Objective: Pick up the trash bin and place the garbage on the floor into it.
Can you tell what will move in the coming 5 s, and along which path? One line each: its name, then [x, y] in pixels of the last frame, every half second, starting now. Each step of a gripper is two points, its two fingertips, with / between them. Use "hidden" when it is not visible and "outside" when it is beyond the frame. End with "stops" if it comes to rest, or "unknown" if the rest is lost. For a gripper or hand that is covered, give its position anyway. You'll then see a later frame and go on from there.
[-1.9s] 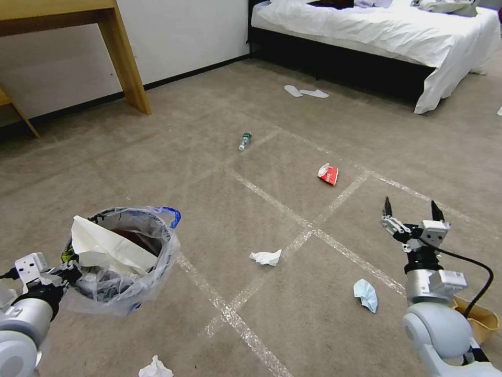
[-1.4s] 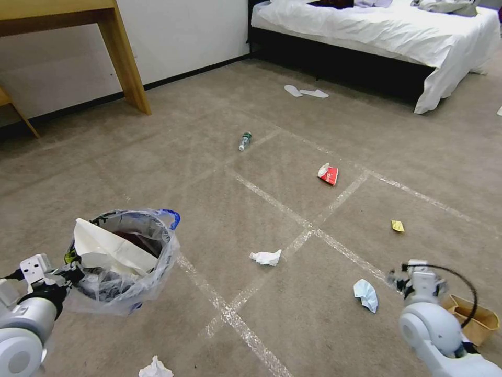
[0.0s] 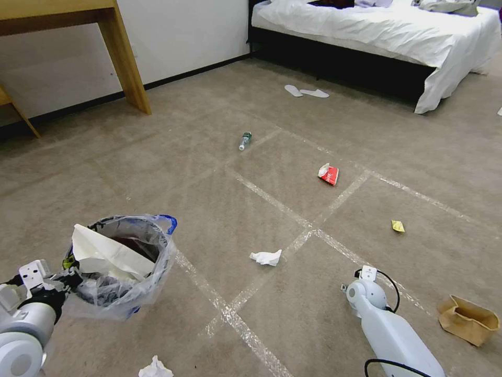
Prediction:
trash bin with plastic liner: [119, 265] [119, 265] [118, 265] [124, 265] [136, 266] [145, 266] [144, 262] [143, 259] stops
light blue face mask: hidden hidden hidden hidden [279, 162] [220, 164] [185, 198] [151, 233] hidden hidden hidden
robot's left gripper: [78, 262]/[79, 262] [77, 263]/[78, 263] [78, 264]/[79, 263] [81, 263]/[81, 263] [95, 263]/[95, 263] [110, 261]/[110, 260] [107, 256]/[107, 256] stops
robot's right gripper: [374, 295]/[349, 287] [372, 295]/[356, 289] [374, 285]/[373, 285] [359, 238]/[358, 238] [286, 154]/[286, 154] [185, 161]/[185, 161] [128, 222]/[128, 222] [133, 239]/[133, 239] [141, 237]/[141, 237] [151, 240]/[151, 241] [166, 245]/[166, 245]

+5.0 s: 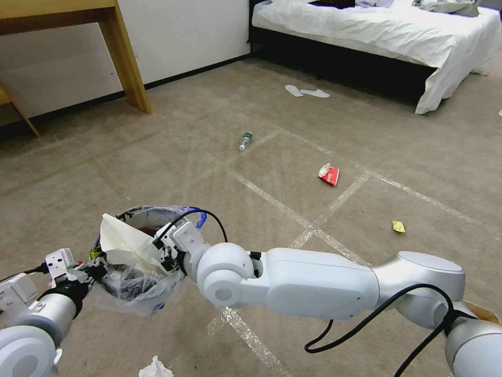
trash bin with plastic liner: [143, 258] [143, 258] [143, 259] [143, 259] [141, 258] [138, 258] [137, 258] [136, 261] [133, 263] [130, 263] [128, 260]
light blue face mask: hidden hidden hidden [165, 259] [164, 257] [160, 256] [158, 256] [157, 258] [155, 259] [151, 259] [150, 257]
robot's left gripper: [108, 252]/[108, 252] [108, 253]/[108, 253] [108, 254]/[108, 254] [108, 254]/[108, 254] [102, 254]/[102, 254] [96, 254]/[96, 253] [97, 254]/[97, 254] [95, 258]/[95, 257] [93, 260]/[93, 259] [88, 260]/[89, 260] [87, 259]/[88, 259]
robot's right gripper: [166, 245]/[166, 245] [171, 240]/[167, 243] [176, 233]/[155, 249] [179, 230]/[147, 256] [172, 177]/[128, 194] [291, 92]/[252, 93] [350, 146]/[316, 141] [319, 222]/[289, 217] [311, 258]/[284, 253] [285, 266]/[260, 260] [287, 266]/[263, 260]

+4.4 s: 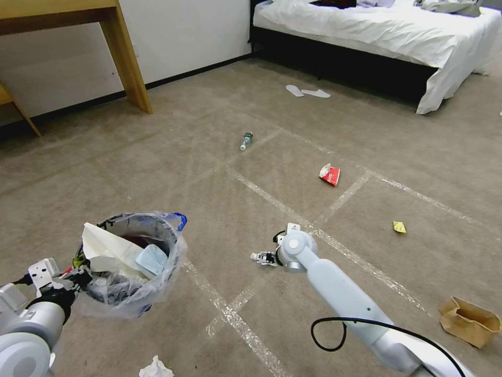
trash bin with plastic liner: [130, 263] [128, 261] [128, 260] [130, 262] [131, 262] [133, 262] [135, 262] [137, 262] [140, 262] stops
light blue face mask: [151, 260] [150, 257] [151, 257] [152, 258] [154, 257] [155, 257] [157, 257] [159, 257] [162, 258] stops
crumpled white tissue: [267, 258] [267, 258] [267, 258] [267, 258] [267, 258] [267, 258] [262, 231] [252, 185] [242, 139] [173, 153] [140, 199]
robot's left gripper: [89, 260]/[89, 260] [87, 259]/[87, 259] [88, 258]/[88, 258] [87, 259]/[88, 259] [88, 258]/[88, 258] [90, 258]/[90, 257] [91, 259]/[91, 259] [91, 259]/[91, 258] [98, 258]/[99, 258] [100, 258]/[101, 258] [104, 255]/[104, 255]
robot's right gripper: [286, 265]/[260, 259] [287, 266]/[263, 261] [284, 262]/[261, 257] [283, 260]/[260, 256] [280, 259]/[260, 255] [275, 260]/[266, 259] [271, 258]/[271, 258] [269, 237]/[269, 237] [248, 145]/[248, 145] [166, 155]/[166, 155] [145, 206]/[145, 206]

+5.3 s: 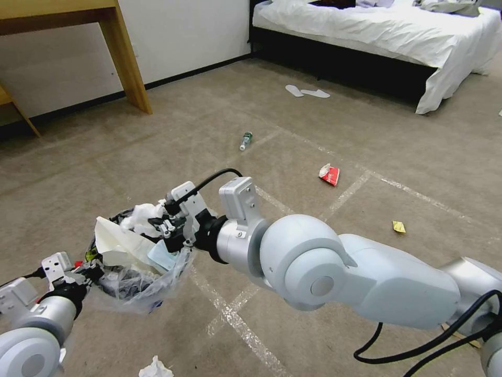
crumpled white tissue: [144, 219] [158, 233] [165, 238] [167, 237] [167, 248] [164, 253] [161, 253] [162, 252] [164, 254] stops
robot's right gripper: [153, 219]/[153, 220] [170, 234]/[170, 234] [172, 234]/[172, 234] [177, 237]/[177, 237] [171, 249]/[170, 249] [166, 255]/[166, 255] [168, 251]/[165, 252] [177, 240]/[155, 255] [183, 235]/[148, 258] [176, 230]/[141, 252] [169, 227]/[135, 253]

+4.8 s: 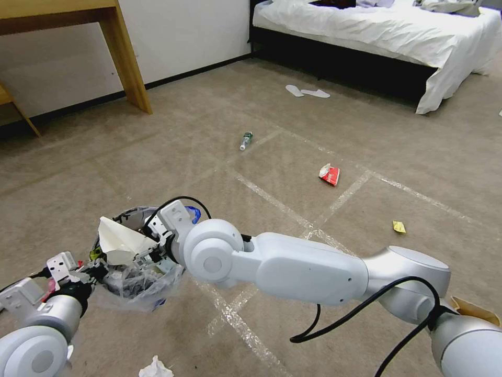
trash bin with plastic liner: [144, 258] [144, 256] [144, 255] [140, 254] [135, 257] [129, 260] stops
light blue face mask: [162, 257] [162, 256] [161, 253] [158, 254] [153, 256] [147, 259] stops
crumpled white tissue: [166, 256] [166, 255] [166, 253] [163, 252] [159, 255] [155, 258] stops
robot's left gripper: [106, 254]/[106, 253] [106, 253]/[106, 252] [105, 251]/[105, 251] [99, 251]/[99, 251] [89, 253]/[90, 253] [87, 258]/[87, 257] stops
robot's right gripper: [173, 231]/[138, 255] [166, 225]/[132, 252] [156, 164]/[111, 183] [296, 32]/[259, 20] [438, 96]/[387, 96] [456, 180]/[402, 176] [455, 181]/[401, 177] [447, 182]/[395, 179] [443, 185]/[392, 181] [441, 185]/[390, 181] [438, 185]/[388, 182]

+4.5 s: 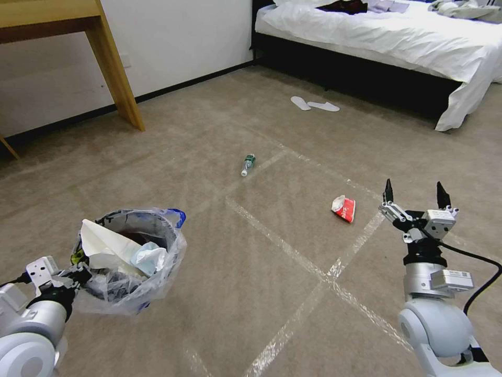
robot's right gripper: [441, 185]/[390, 181] [438, 185]/[388, 182] [438, 185]/[388, 182] [435, 187]/[386, 183] [434, 188]/[386, 183] [432, 189]/[384, 184] [430, 188]/[382, 183] [435, 184]/[387, 180] [437, 187]/[389, 182] [465, 257]/[418, 244] [442, 323]/[401, 305]

